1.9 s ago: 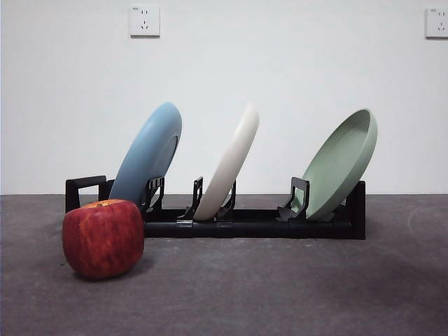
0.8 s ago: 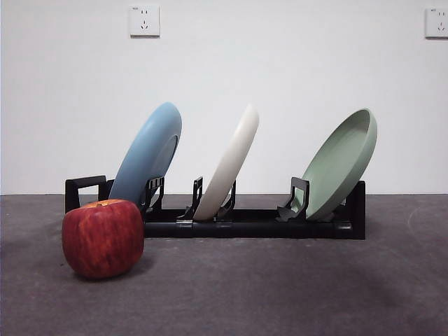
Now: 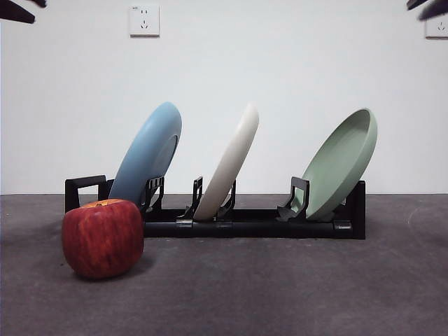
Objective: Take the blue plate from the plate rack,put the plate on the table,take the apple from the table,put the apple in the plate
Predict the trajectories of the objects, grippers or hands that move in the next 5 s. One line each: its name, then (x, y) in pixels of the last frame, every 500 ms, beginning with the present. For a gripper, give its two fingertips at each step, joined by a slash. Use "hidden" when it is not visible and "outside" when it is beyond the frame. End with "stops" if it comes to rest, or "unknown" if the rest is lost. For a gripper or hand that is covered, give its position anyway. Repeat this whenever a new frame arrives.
blue plate: (145, 161) (145, 161) (145, 161) (146, 154) (151, 121) (137, 59) (156, 5) (249, 152) (249, 248) (246, 261) (246, 261)
left gripper: (34, 20)/(46, 6) (59, 40)/(84, 6) (116, 72)/(144, 50) (154, 104)/(180, 92) (167, 76)/(184, 75) (175, 61)/(187, 66) outside (330, 178)/(337, 168) (296, 272)/(302, 257) (288, 127)/(335, 116) (287, 20)/(361, 11)
right gripper: (419, 19)/(407, 8) (428, 32)/(395, 2) (428, 32)/(395, 2) (428, 32)/(395, 2) (428, 32)/(395, 3) (433, 35)/(399, 7) (440, 40)/(405, 14) outside outside outside (374, 30)/(338, 0)

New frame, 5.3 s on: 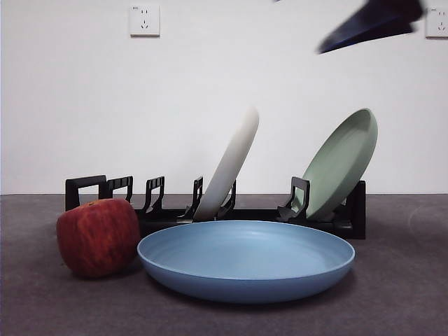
red apple: (98, 238) (98, 238) (98, 239) (101, 228) (164, 136) (235, 99) (239, 199) (238, 234) stops
right gripper: (318, 52)/(274, 0) (210, 97)/(139, 61) (126, 172)/(39, 172) (135, 224)/(57, 253) (191, 143)/(129, 161) (261, 115)/(203, 119) (266, 207)/(206, 222) (271, 232)/(201, 246) (283, 84)/(217, 80) outside outside

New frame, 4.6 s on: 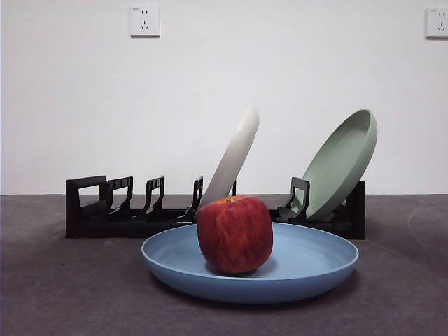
left gripper: outside outside (86, 59)/(93, 50) (49, 16)/(55, 8) outside outside outside outside outside outside outside
right gripper: outside outside (378, 76)/(371, 68) (378, 76)/(371, 68) (379, 76)/(372, 68) (379, 76)/(372, 68) (390, 72)/(385, 63) (404, 66)/(399, 58) outside outside outside

